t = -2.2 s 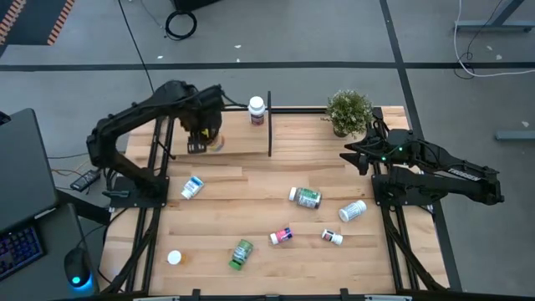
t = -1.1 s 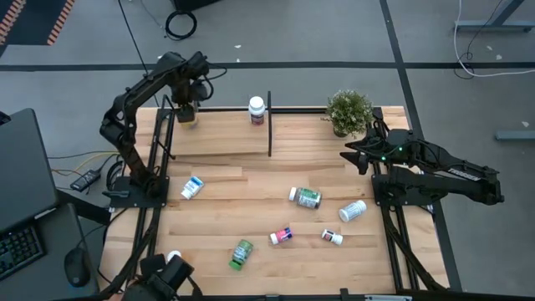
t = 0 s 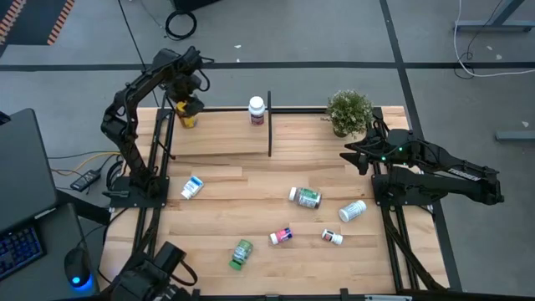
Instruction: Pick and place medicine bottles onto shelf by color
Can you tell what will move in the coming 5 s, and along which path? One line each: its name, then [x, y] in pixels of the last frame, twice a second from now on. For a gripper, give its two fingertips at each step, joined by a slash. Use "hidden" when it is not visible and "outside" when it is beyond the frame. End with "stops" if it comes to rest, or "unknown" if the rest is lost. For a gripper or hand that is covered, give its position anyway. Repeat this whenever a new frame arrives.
robot's left gripper: [179, 104]/[189, 112] [174, 105]/[187, 112] [174, 99]/[187, 107] [199, 107]/[210, 118] [223, 149]/[233, 162] [218, 189]/[233, 200] [201, 228]/[214, 243] [184, 256]/[191, 272] [156, 281]/[165, 294] [159, 272]/[168, 284] [175, 259]/[180, 271]

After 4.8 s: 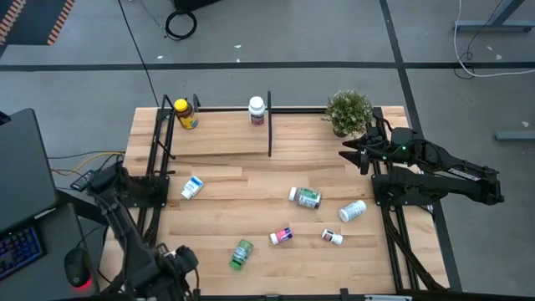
robot's left gripper: [173, 272]/[180, 285] [170, 257]/[174, 269] [164, 250]/[167, 265] [168, 246]/[171, 259] [172, 249]/[175, 260] [170, 250]/[174, 260] [168, 254]/[172, 265] [170, 249]/[177, 264] [165, 249]/[177, 261] [165, 252]/[179, 261] [167, 257]/[180, 266]

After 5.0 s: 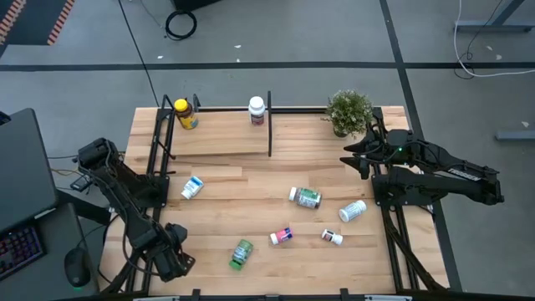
robot's left gripper: [167, 257]/[180, 266] [164, 255]/[178, 265] [166, 256]/[179, 266] [166, 256]/[179, 266] [169, 254]/[178, 261] [174, 250]/[182, 257] [173, 248]/[184, 258] [173, 248]/[184, 259] [178, 240]/[189, 251] [181, 234]/[193, 243] [176, 243]/[182, 247]

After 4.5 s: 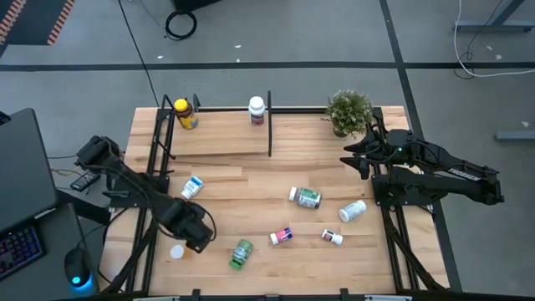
robot's left gripper: [181, 234]/[193, 243] [176, 243]/[182, 247] [173, 254]/[174, 254] [173, 259]/[174, 259] [174, 253]/[174, 253] [173, 247]/[173, 247] [175, 246]/[176, 246] [178, 247]/[178, 247] stops

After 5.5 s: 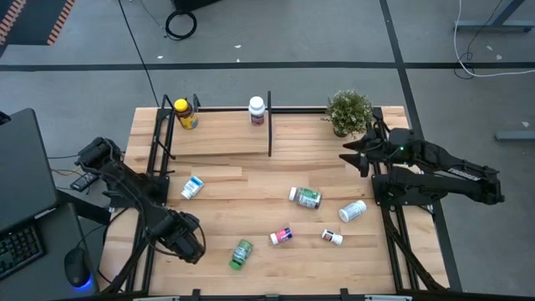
robot's left gripper: [183, 246]/[184, 247] [206, 226]/[206, 226] [221, 206]/[221, 206] [224, 201]/[224, 201] [225, 202]/[225, 202] [227, 199]/[228, 199] [228, 199]/[228, 199] [229, 199]/[229, 199] [233, 199]/[234, 199] stops
robot's right gripper: [338, 156]/[342, 146] [322, 170]/[322, 158] [297, 180]/[296, 169] [281, 175]/[281, 173] [258, 186]/[258, 185] [246, 201]/[246, 200] [236, 201]/[236, 201] [236, 195]/[236, 195] [237, 196]/[237, 196] [240, 199]/[240, 199] [241, 200]/[241, 200]

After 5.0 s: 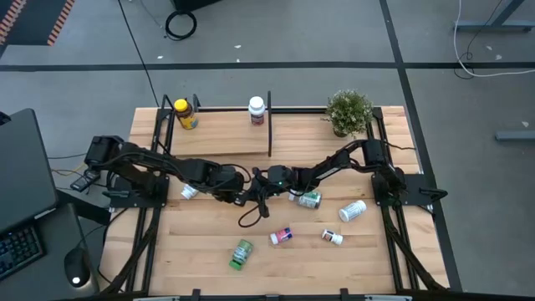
robot's left gripper: [234, 198]/[234, 198] [235, 197]/[236, 197] [235, 195]/[237, 196] [233, 195]/[238, 198] [233, 190]/[245, 197] [232, 192]/[247, 201] [232, 191]/[245, 199] [233, 194]/[245, 203] [232, 187]/[241, 196] [231, 188]/[242, 199] [229, 191]/[242, 205]
robot's right gripper: [241, 200]/[241, 200] [241, 199]/[241, 198] [240, 199]/[240, 197] [249, 205]/[248, 200] [266, 199]/[265, 193] [275, 199]/[274, 194] stops

